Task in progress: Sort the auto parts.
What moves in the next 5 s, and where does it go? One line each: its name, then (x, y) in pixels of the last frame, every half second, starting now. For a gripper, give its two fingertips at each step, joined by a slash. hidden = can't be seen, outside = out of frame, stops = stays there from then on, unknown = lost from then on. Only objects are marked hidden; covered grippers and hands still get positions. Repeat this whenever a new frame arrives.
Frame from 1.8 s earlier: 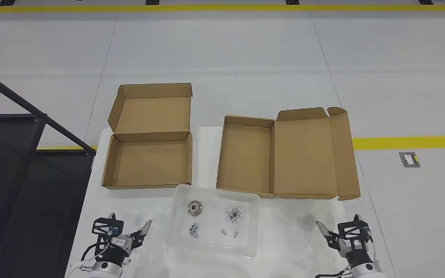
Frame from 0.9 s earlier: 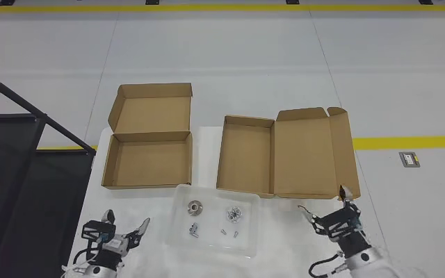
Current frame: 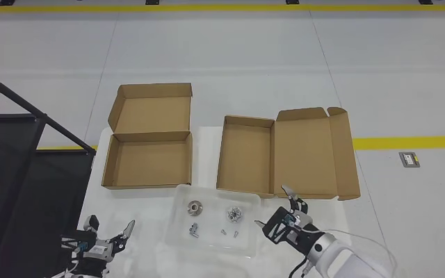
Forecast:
silver round hub with holes: (234, 214) (234, 214) (234, 214) (234, 214) (234, 214) (232, 207) (227, 190) (221, 172) (228, 153) (236, 136) hidden
robot's right gripper: (254, 225)/(285, 185) (224, 245)/(232, 198) (226, 241)/(233, 199) (227, 239)/(236, 199) (229, 231)/(237, 200) (224, 219)/(228, 202) (215, 191)/(220, 169) (215, 191)/(220, 169) (220, 150)/(231, 136) (230, 143)/(242, 133) (237, 151)/(250, 143)

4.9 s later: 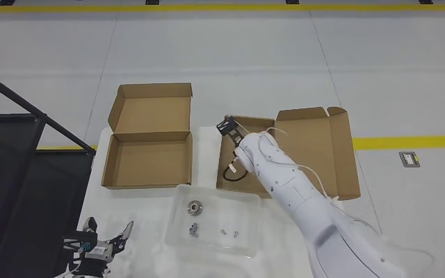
robot's right gripper: (236, 150)/(248, 141) (240, 157)/(252, 150) (238, 160)/(254, 151) (230, 162)/(260, 145) (214, 150)/(240, 128) (199, 166)/(216, 131) (208, 195)/(220, 153) (208, 204)/(216, 160) (210, 234)/(218, 191) (209, 242)/(223, 201) (209, 240)/(229, 203)

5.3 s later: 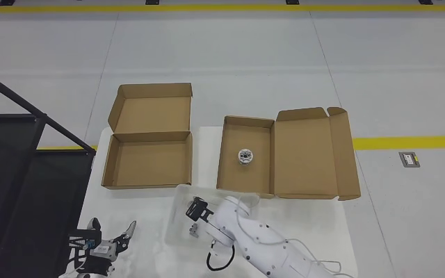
robot's right gripper: (215, 240)/(233, 211) (220, 236)/(231, 221) (220, 238)/(229, 226) (221, 237)/(227, 228) (222, 225)/(222, 224) (229, 188)/(229, 187) (229, 170)/(229, 169) (233, 176)/(233, 176) (230, 180)/(238, 173) (224, 174)/(233, 166) (224, 188)/(233, 176)

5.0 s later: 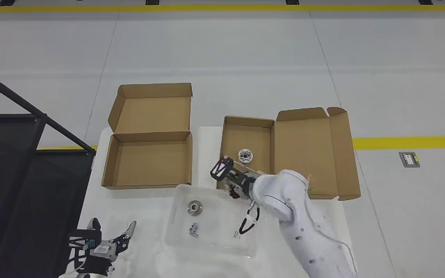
robot's right gripper: (224, 188)/(233, 176) (225, 230)/(233, 212) (231, 245)/(240, 222) (229, 253)/(244, 213) (209, 243)/(238, 212) (209, 245)/(244, 222) (209, 236)/(246, 224) (214, 231)/(243, 227) (223, 232)/(243, 231) (226, 232)/(243, 232) (229, 233)/(243, 233)

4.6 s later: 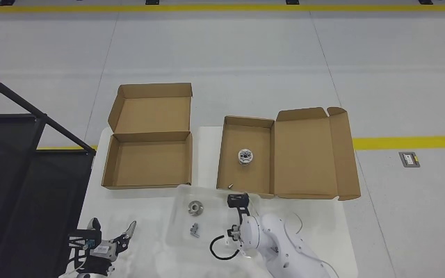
robot's right gripper: (226, 233)/(243, 233) (231, 233)/(243, 232) (232, 221)/(233, 221) (243, 185)/(243, 185) (248, 170)/(248, 170) (248, 169)/(248, 169) (250, 165)/(251, 165) (254, 167)/(255, 167) (250, 165)/(260, 167) (246, 162)/(257, 164) (216, 187)/(233, 182)

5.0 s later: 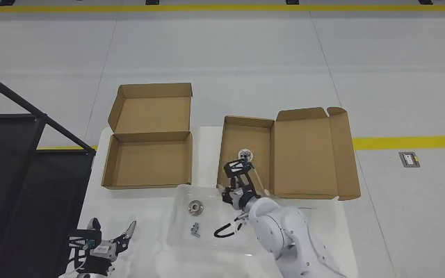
robot's left gripper: (92, 220)/(138, 223) (92, 220)/(138, 223) (99, 200)/(146, 214) (139, 178)/(170, 215) (148, 178)/(176, 219) (173, 182)/(182, 227) (195, 181)/(194, 224) (198, 185)/(196, 230) (197, 192)/(192, 233) (197, 197)/(193, 223) (196, 198)/(194, 218)
robot's right gripper: (216, 187)/(233, 182) (200, 200)/(236, 184) (197, 216)/(231, 184) (221, 249)/(245, 202) (228, 245)/(254, 202) stops

